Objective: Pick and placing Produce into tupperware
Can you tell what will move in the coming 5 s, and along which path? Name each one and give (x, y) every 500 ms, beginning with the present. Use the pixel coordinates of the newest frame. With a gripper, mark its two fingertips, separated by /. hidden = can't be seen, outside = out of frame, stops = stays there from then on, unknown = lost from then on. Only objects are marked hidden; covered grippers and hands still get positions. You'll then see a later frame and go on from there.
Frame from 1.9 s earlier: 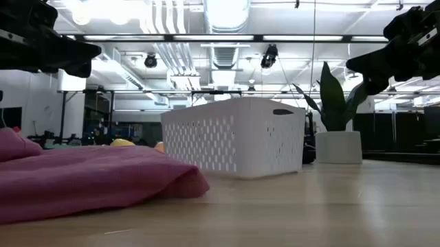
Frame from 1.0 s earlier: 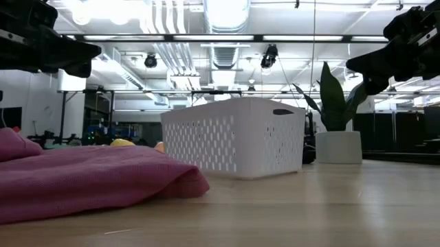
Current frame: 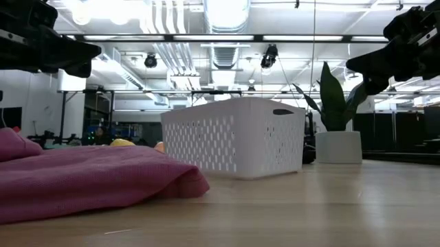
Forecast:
robot's left gripper: (98, 51)/(98, 51) (98, 51)/(98, 51) (98, 51)/(98, 51) (103, 55)/(103, 55) (112, 72)/(112, 72) (113, 66)/(113, 66) (110, 58)/(110, 58) (116, 57)/(113, 50) (119, 54)/(115, 45) (121, 60)/(118, 53) (121, 61)/(118, 54)
robot's right gripper: (347, 66)/(347, 66) (347, 66)/(347, 66) (347, 66)/(347, 66) (346, 60)/(346, 60) (346, 58)/(346, 58) (345, 57)/(345, 57) (348, 46)/(348, 46) outside/(356, 9) (385, 32)/(379, 46) outside outside

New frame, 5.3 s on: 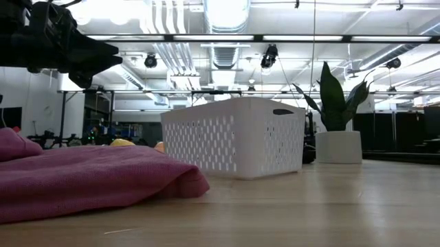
yellow toy produce: hidden hidden hidden hidden hidden hidden (314, 81) (280, 101) (277, 108) hidden hidden
robot's right gripper: outside outside outside outside outside (387, 84)/(387, 84) (285, 65)/(285, 65) (253, 99)/(253, 99) (257, 112)/(257, 112) (267, 118)/(268, 117) (283, 87)/(285, 88)

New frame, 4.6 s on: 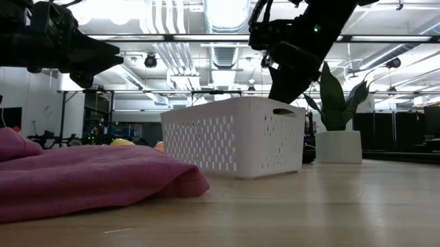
red toy produce: hidden hidden hidden hidden hidden hidden hidden hidden (348, 81) (291, 93) hidden
robot's right gripper: (266, 118)/(268, 117) (296, 68)/(296, 73) outside outside outside outside outside outside (315, 75)/(314, 77) (274, 96)/(275, 96) (277, 105)/(278, 105)

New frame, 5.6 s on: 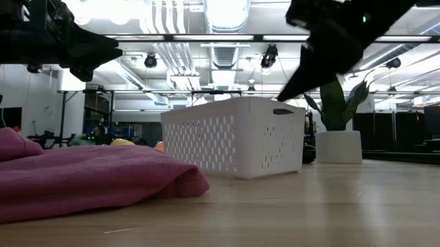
robot's right gripper: (279, 100)/(280, 99) (343, 3)/(335, 20) outside outside outside outside outside outside outside (303, 53)/(303, 53) (269, 94)/(270, 93)

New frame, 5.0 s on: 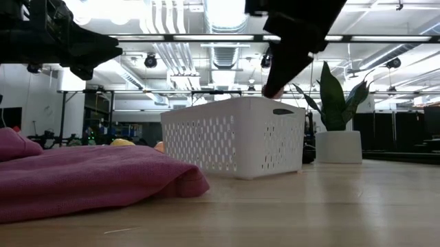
pale pink toy produce: (273, 91) (282, 107) hidden hidden hidden hidden hidden hidden hidden hidden hidden
robot's right gripper: (269, 94)/(270, 93) (278, 110)/(279, 109) (281, 115)/(283, 112) (319, 16)/(313, 29) outside outside outside outside outside outside outside

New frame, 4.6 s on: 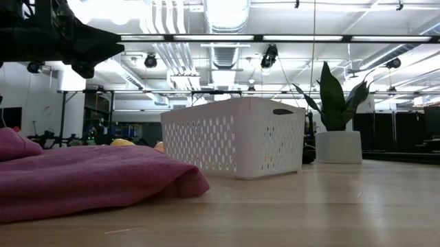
orange toy carrot: hidden hidden (349, 37) (309, 46) (262, 70) (262, 95) (264, 136) (267, 155) stops
robot's right gripper: outside outside (397, 35)/(385, 35) (306, 65)/(306, 61) (265, 85)/(262, 86) (270, 107)/(264, 107) (270, 110)/(263, 109) (269, 71)/(264, 75) (329, 55)/(324, 61) (335, 103)/(326, 105) (317, 136)/(306, 133)

